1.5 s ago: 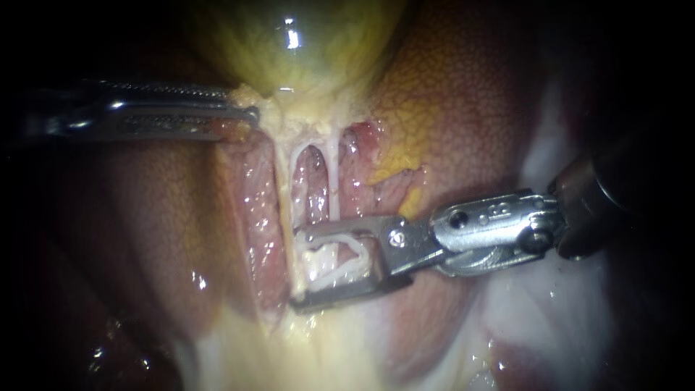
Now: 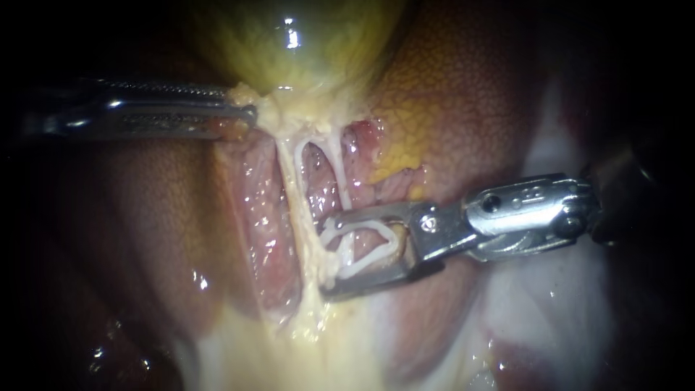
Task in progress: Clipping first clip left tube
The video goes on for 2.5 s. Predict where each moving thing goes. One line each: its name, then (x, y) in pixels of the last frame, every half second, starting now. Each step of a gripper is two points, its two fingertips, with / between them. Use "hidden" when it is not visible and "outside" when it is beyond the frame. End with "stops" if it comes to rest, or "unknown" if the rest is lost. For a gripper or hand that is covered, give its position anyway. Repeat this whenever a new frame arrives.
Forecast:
white surgical clip: (361, 248) (365, 231) (357, 227) (341, 243) (318, 268) (304, 288)
right gripper: (323, 224)/(325, 294) (332, 207)/(333, 277) (324, 201)/(324, 272) (303, 220)/(309, 290) (273, 249)/(290, 319) (255, 275)/(275, 340)

